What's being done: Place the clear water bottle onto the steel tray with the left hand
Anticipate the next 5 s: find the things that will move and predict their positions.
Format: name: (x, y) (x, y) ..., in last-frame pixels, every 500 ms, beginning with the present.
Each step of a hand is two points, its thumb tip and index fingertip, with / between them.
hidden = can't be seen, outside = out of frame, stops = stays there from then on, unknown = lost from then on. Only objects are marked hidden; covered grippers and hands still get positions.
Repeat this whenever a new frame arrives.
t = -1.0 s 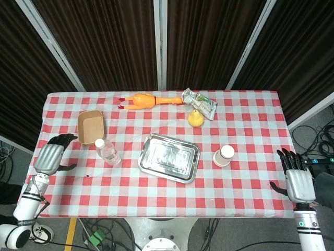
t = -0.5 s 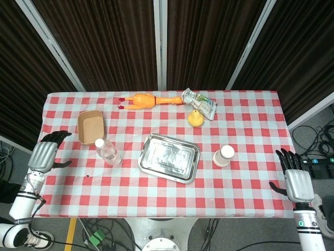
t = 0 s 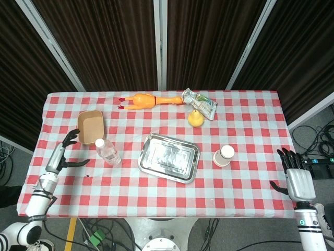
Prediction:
clear water bottle with white cap: (109, 153) (109, 153) (109, 153) (109, 153) (111, 152) (112, 136) (111, 138) (115, 135) (117, 130) (114, 127) (116, 128)
left robot hand: (90, 159)/(80, 130) (105, 158)/(95, 127) (115, 163)/(108, 131) (115, 161)/(112, 138) (118, 152)/(113, 138) (121, 138)/(115, 122) (120, 140)/(115, 124) (123, 138)/(118, 122) (126, 133)/(121, 116) (123, 128)/(117, 112) (125, 130)/(120, 113)

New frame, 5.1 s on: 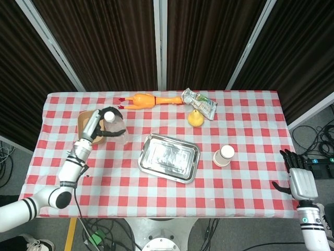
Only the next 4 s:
clear water bottle with white cap: (116, 128) (129, 134) (154, 141) (156, 149) (154, 153) (156, 155) stops
left robot hand: (126, 130)/(121, 114) (138, 135)/(134, 119) (162, 141)/(158, 125) (163, 150)/(160, 133) (163, 155)/(159, 138) (164, 157)/(161, 124) (160, 141)/(154, 104) (125, 123)/(121, 89) (83, 118)/(87, 94)

